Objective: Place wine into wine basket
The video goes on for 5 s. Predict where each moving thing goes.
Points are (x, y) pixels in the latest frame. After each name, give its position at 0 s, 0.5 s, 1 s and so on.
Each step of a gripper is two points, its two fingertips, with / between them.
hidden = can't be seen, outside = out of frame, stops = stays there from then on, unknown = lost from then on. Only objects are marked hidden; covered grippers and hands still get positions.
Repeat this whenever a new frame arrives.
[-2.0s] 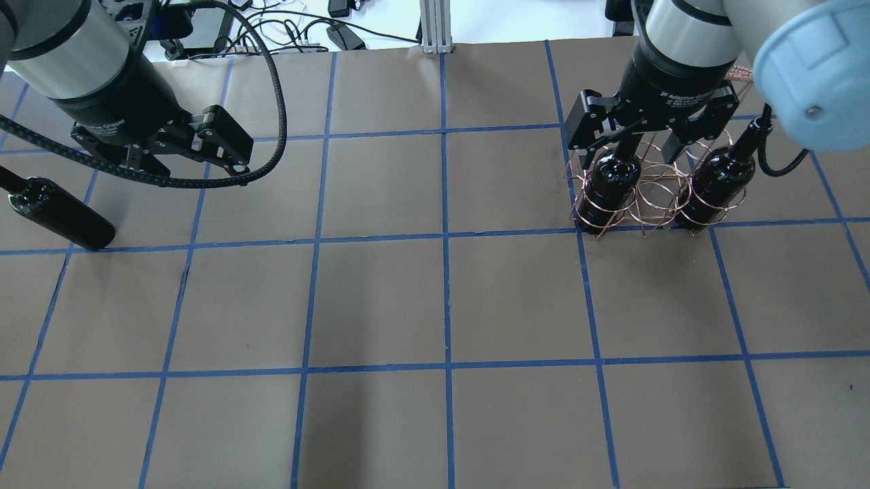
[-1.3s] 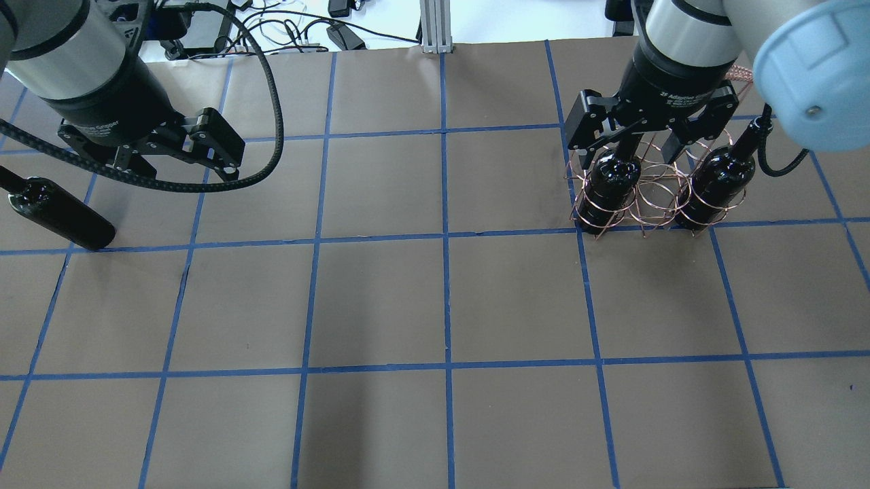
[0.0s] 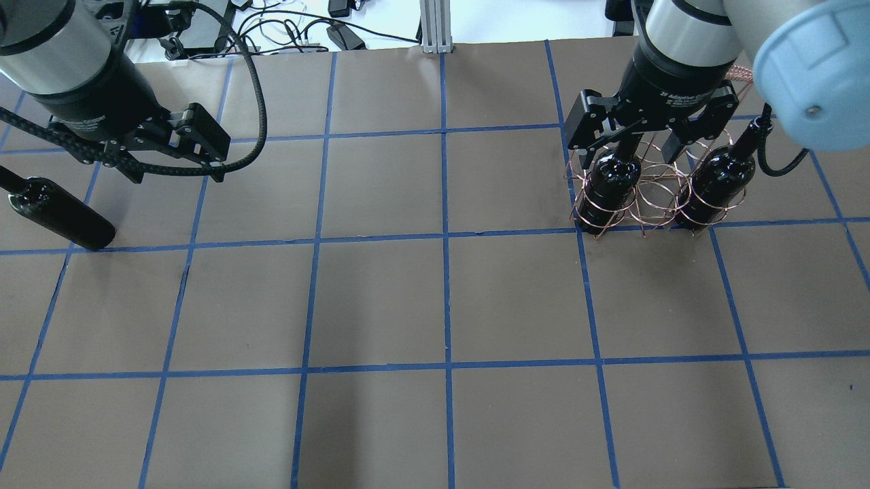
robot's left gripper: (125, 170)/(199, 169) (11, 147)/(83, 141) outside/(19, 140) outside/(1, 155) outside outside/(3, 141) outside/(26, 156) outside/(29, 164) outside/(25, 172) outside/(18, 179) outside/(17, 165)

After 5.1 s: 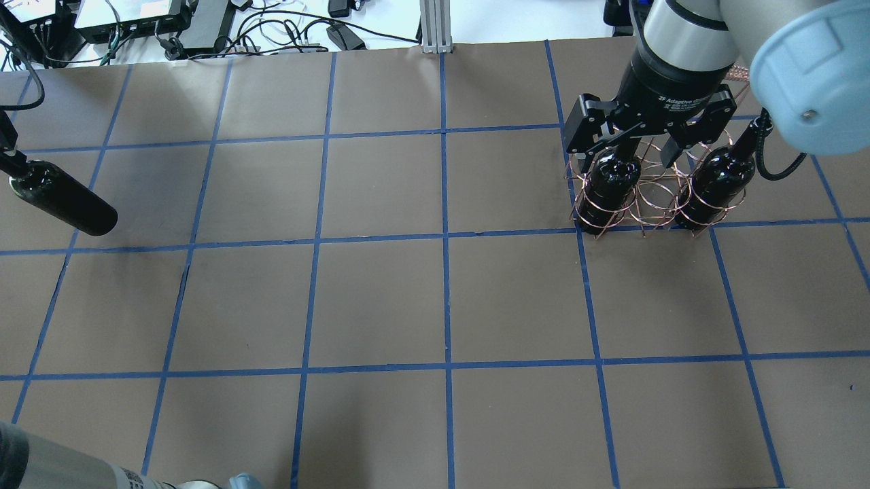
dark wine bottle: (58, 194) (96, 179) (207, 184) (305, 254) (313, 294) (313, 305) (314, 310) stops
robot's left gripper: (2, 162)/(22, 159) (105, 130)/(126, 128) (231, 168)/(251, 167) (283, 226)/(303, 227) (282, 264)/(303, 265) (283, 275)/(304, 276) (283, 275)/(305, 276) (242, 248)/(306, 246) (147, 193)/(217, 179) (58, 178)/(132, 164) (49, 182)/(124, 169)
robot's right gripper: (585, 166)/(662, 161) (585, 166)/(662, 161) (585, 166)/(662, 161) (585, 166)/(662, 161) (585, 166)/(662, 161) (585, 166)/(662, 161) (585, 166)/(662, 161) (585, 166)/(662, 161) (583, 168)/(659, 162) (587, 163)/(661, 154) (546, 169)/(620, 166)

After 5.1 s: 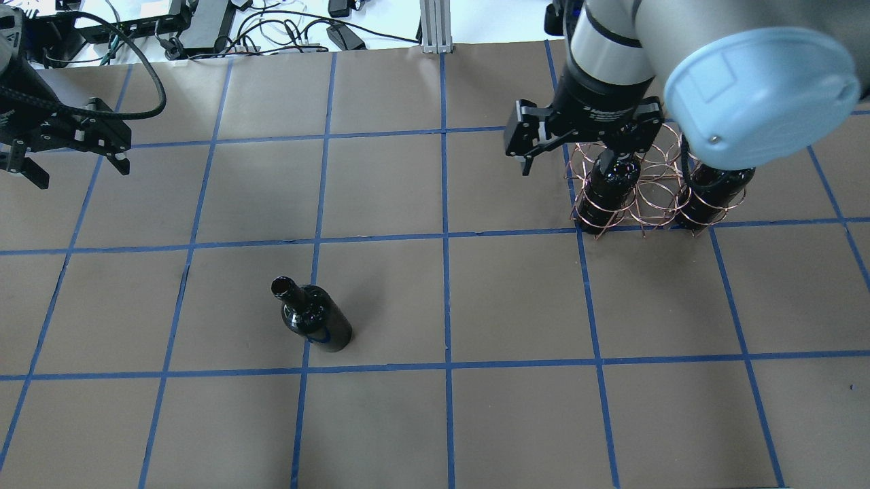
robot's right gripper: (533, 169)/(607, 167) (425, 192)/(494, 195) (337, 230)/(405, 233) (277, 257)/(345, 264) (267, 283)/(332, 288) (265, 297)/(328, 302) (272, 299)/(322, 303) (278, 297)/(318, 300) (283, 292)/(321, 294) (284, 291)/(315, 293) (288, 294)/(311, 295)

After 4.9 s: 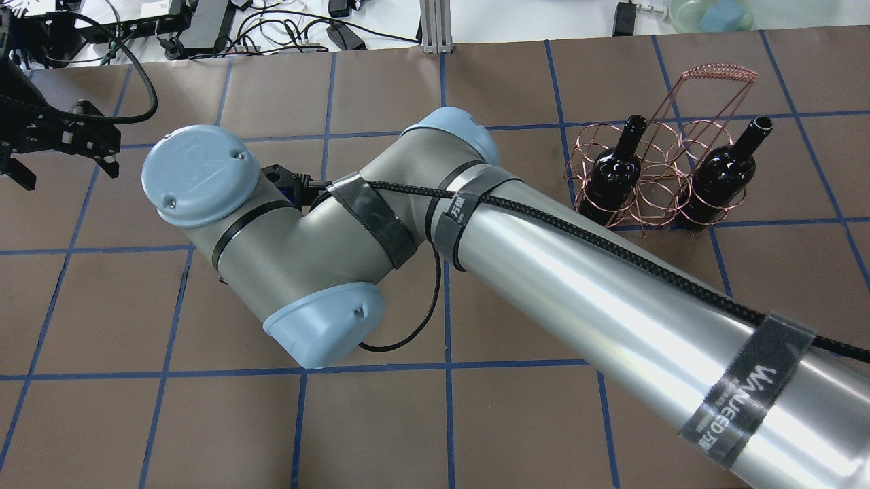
dark wine bottle: hidden hidden hidden (564, 202) (669, 173) (722, 148) (711, 138) (700, 132) (694, 136) (688, 140) (687, 145)
robot's left gripper: (35, 183)/(113, 172) (36, 183)/(113, 172) (68, 176)/(141, 165) (132, 167)/(203, 156) (172, 173)/(243, 164) (181, 184)/(252, 176) stops
robot's right gripper: (288, 294)/(311, 295) (299, 274)/(322, 276) (392, 222)/(419, 222) (571, 157)/(601, 152) (712, 117)/(743, 109) (750, 95)/(777, 88) (734, 88)/(759, 81) (723, 83)/(747, 76) (714, 88)/(737, 82) (710, 92)/(733, 86) (709, 96)/(732, 90)

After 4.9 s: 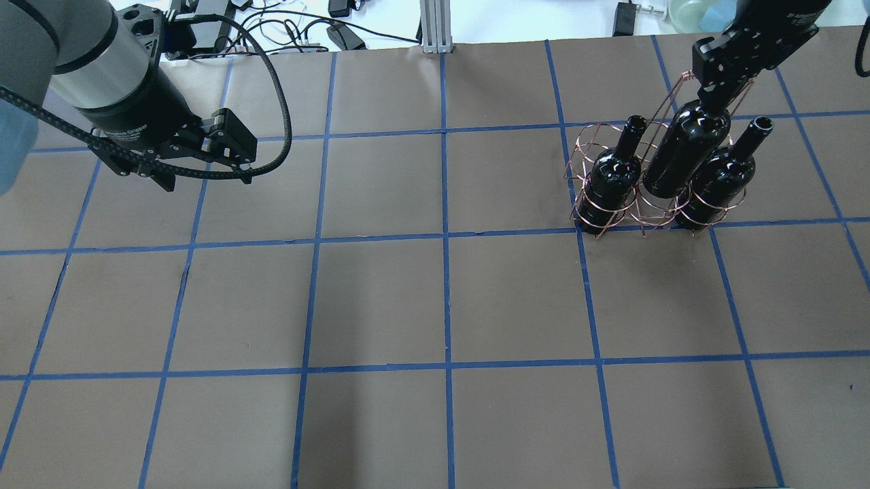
dark wine bottle: (688, 144) (684, 149) (679, 158) (670, 171) (666, 177) (665, 180) (664, 182) stops
robot's right gripper: (709, 96)/(732, 90) (705, 101)/(727, 95) (697, 109)/(718, 104) (684, 127)/(704, 121) (680, 135)/(700, 130) (679, 138)/(699, 134) (678, 140)/(699, 137) (677, 145)/(698, 143) (674, 144)/(703, 144) (671, 113)/(740, 116) (600, 117)/(677, 123)

